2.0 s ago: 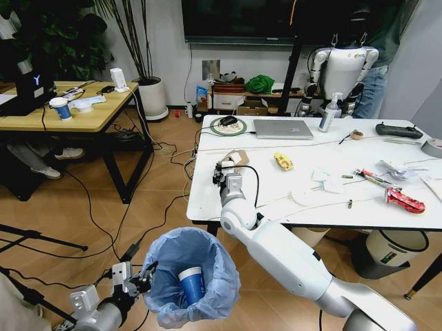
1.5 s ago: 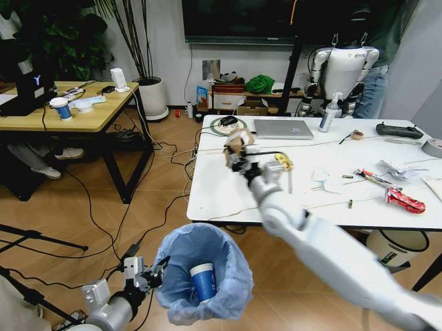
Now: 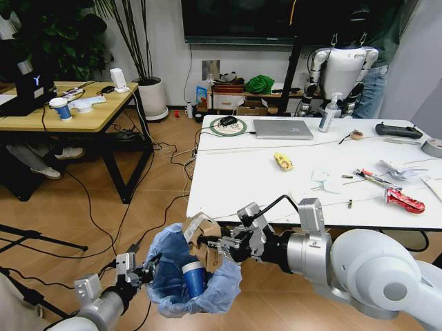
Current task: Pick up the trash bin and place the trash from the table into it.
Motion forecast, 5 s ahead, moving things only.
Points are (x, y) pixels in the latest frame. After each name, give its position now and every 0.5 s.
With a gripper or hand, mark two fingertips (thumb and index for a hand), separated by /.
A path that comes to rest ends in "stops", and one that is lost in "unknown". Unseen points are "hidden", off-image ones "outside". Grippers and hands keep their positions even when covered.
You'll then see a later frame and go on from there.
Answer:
blue paper cup: (195, 279) (191, 277) (186, 275) (193, 281) hidden (195, 291) (189, 281) stops
brown paper bag: (204, 241) (188, 235) (193, 252) (194, 254) (193, 276) (200, 272) (195, 264) stops
robot's right gripper: (209, 234)/(203, 238) (196, 224)/(190, 228) (202, 245)/(197, 250) (204, 245)/(197, 252) (216, 238)/(196, 257) (226, 202)/(200, 219) (297, 149)/(272, 148) (296, 186)/(273, 188) (296, 188)/(274, 190) (298, 193)/(284, 195) (295, 197)/(293, 198)

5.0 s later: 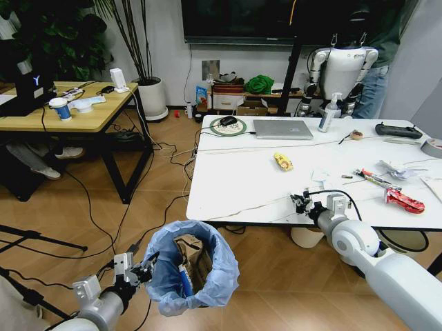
trash bin with blue liner: (191, 268) (201, 269) (211, 267) (218, 260) (222, 256) (218, 261) (208, 267) (202, 264) stops
blue paper cup: (189, 281) (198, 281) (207, 280) (214, 274) (219, 270) hidden hidden hidden hidden hidden hidden
brown paper bag: (193, 263) (203, 263) (212, 263) (221, 257) (225, 254) (219, 257) (209, 261) (203, 259) stops
white plastic cup lid: (302, 194) (278, 182) (255, 178) (233, 206) (216, 239) (208, 270) (199, 282) (193, 280) stops
robot's left gripper: (157, 254)/(157, 254) (167, 252)/(167, 252) (175, 253)/(175, 253) (183, 244)/(184, 244) (187, 242)/(188, 242) (185, 246)/(185, 246) (170, 250)/(171, 250) stops
robot's right gripper: (295, 197)/(293, 198) (291, 188)/(291, 188) (248, 182)/(248, 182) (213, 220)/(213, 220) (217, 238)/(217, 239) (225, 227)/(218, 246) (271, 151)/(248, 157) (292, 160)/(272, 163) (300, 163)/(280, 166) (293, 164)/(282, 166) (287, 164)/(285, 165)

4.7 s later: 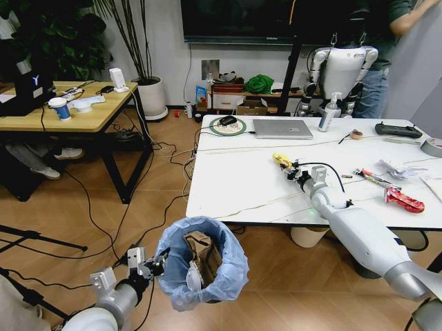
trash bin with blue liner: (202, 263) (206, 264) (213, 263) (214, 260) (212, 261) (208, 261) (205, 259) (207, 261) (210, 265) stops
brown paper bag: (203, 259) (207, 260) (213, 258) (215, 257) (213, 257) (209, 257) (207, 254) (209, 257) (212, 261) (214, 263) (214, 263)
white plastic cup lid: (193, 279) (197, 280) (204, 278) (205, 276) (203, 277) (200, 276) (197, 274) (199, 276) (201, 279) stops
yellow snack wrapper: (282, 161) (272, 154) (216, 184) (199, 224) (198, 241) (191, 270) (188, 268) (190, 269) (191, 273) stops
robot's left gripper: (168, 250)/(168, 250) (170, 250)/(170, 250) (177, 248)/(178, 248) (179, 246)/(179, 246) (176, 246)/(177, 246) (173, 248)/(174, 248) (172, 244)/(172, 244) (173, 246)/(173, 246) (177, 252)/(178, 252) stops
robot's right gripper: (290, 164)/(282, 165) (279, 160)/(279, 160) (218, 178)/(218, 178) (207, 233)/(206, 233) (215, 225)/(208, 240) (235, 176)/(219, 200) (313, 153)/(292, 159) (352, 186)/(328, 188) (374, 204)/(347, 204) (367, 213)/(342, 212) (365, 214)/(341, 212)

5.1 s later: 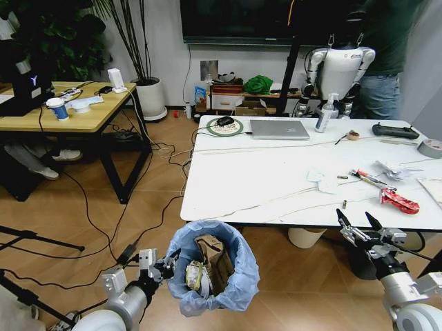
trash bin with blue liner: (212, 268) (215, 270) (215, 272) (216, 274) (212, 278) (201, 283) (198, 281) (198, 281) (198, 279) stops
brown paper bag: (214, 263) (217, 265) (218, 268) (218, 270) (215, 274) (204, 279) (201, 276) (201, 276) (201, 274) (202, 272) (202, 271)
white plastic cup lid: (202, 281) (204, 284) (205, 287) (206, 289) (203, 294) (193, 300) (190, 297) (190, 297) (191, 295) (191, 293) (192, 292)
yellow snack wrapper: (194, 275) (196, 277) (196, 280) (197, 282) (192, 286) (182, 292) (179, 290) (180, 290) (180, 288) stops
small battery: (345, 204) (334, 204) (318, 204) (302, 204) (293, 203) stops
small battery: (343, 177) (334, 177) (319, 177) (305, 177) (297, 177) stops
red snack wrapper: (399, 201) (389, 201) (372, 200) (356, 200) (346, 200) stops
human hand on the left: outside outside outside outside (375, 57)/(379, 57) (374, 57)/(378, 57) (374, 57)/(378, 59) (374, 58)/(378, 59) (369, 63)/(372, 65) (367, 65)/(370, 66) (365, 68)/(368, 70)
robot's left gripper: (178, 251)/(179, 251) (180, 252)/(181, 252) (182, 254)/(183, 254) (183, 255)/(183, 255) (180, 257)/(181, 257) (166, 266)/(167, 266) (162, 265)/(163, 265) (163, 265)/(163, 265) (163, 264)/(164, 264) stops
robot's right gripper: (365, 214)/(341, 212) (366, 213)/(342, 211) (366, 213)/(342, 212) (366, 214)/(342, 212) (342, 203)/(317, 206) (310, 196)/(286, 196) (305, 202)/(281, 200) (307, 205)/(284, 202) (307, 206)/(284, 204) (302, 204)/(288, 203) (296, 209)/(295, 209)

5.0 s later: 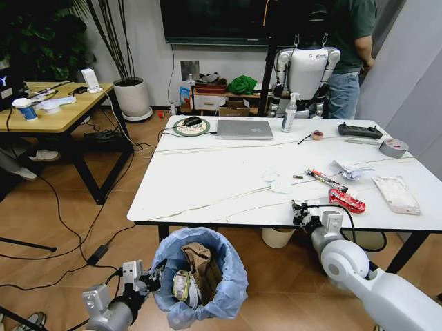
trash bin with blue liner: (200, 277) (204, 279) (209, 277) (215, 276) (220, 274) (218, 274) (216, 274) (214, 274) stops
brown paper bag: (202, 271) (206, 273) (211, 272) (215, 270) (220, 269) (219, 269) (217, 268) (215, 268) stops
white plastic cup lid: (192, 292) (195, 294) (201, 292) (206, 291) (211, 290) (209, 289) (207, 289) (205, 288) stops
yellow snack wrapper: (182, 285) (185, 287) (190, 285) (196, 284) (201, 282) (199, 282) (197, 282) stops
small battery: (294, 203) (274, 190) (257, 214) (240, 237) (223, 261) hidden hidden hidden hidden hidden hidden
human hand on the left: (365, 68)/(368, 70) outside outside outside (367, 79)/(369, 83) (367, 79)/(369, 83) (367, 78)/(369, 82) (367, 78)/(369, 82) outside outside outside
robot's left gripper: (164, 261)/(165, 261) (168, 263)/(168, 263) (171, 258)/(171, 258) (177, 259)/(178, 259) (184, 257)/(184, 257) (179, 257)/(180, 257) stops
robot's right gripper: (296, 209)/(295, 209) (283, 195)/(282, 196) (230, 216)/(230, 216) (225, 245)/(225, 245) (227, 261)/(226, 266) (245, 178)/(231, 191) (293, 179)/(271, 181) (301, 175)/(279, 175) (303, 171)/(284, 175) (308, 173)/(290, 178) (311, 175)/(293, 179)

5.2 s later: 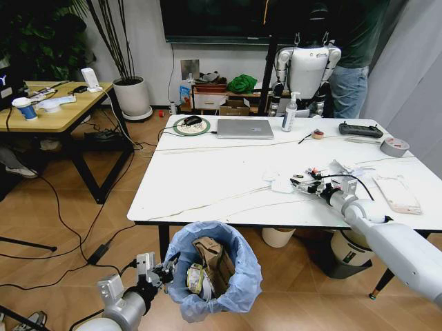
small battery: (298, 177) (298, 177) (298, 176) (297, 176) (282, 163) (241, 195) (212, 242) hidden hidden hidden hidden
human hand on the left: outside outside outside outside outside outside (440, 80)/(438, 88) (381, 110)/(376, 114) (381, 104)/(379, 109) (381, 99)/(382, 105) (381, 95)/(384, 102)
human hand on the right: outside outside outside outside outside outside outside (401, 85)/(404, 90) (394, 84)/(396, 89) (387, 83)/(388, 88) (383, 83)/(383, 87)
robot's right gripper: (311, 176)/(293, 180) (309, 175)/(292, 179) (307, 176)/(296, 178) (301, 179)/(300, 179) (291, 170)/(291, 170) (242, 192)/(242, 192) (221, 243)/(221, 243) (223, 230)/(221, 239) (275, 157)/(257, 164) (289, 181)/(269, 183) (290, 183)/(273, 185)

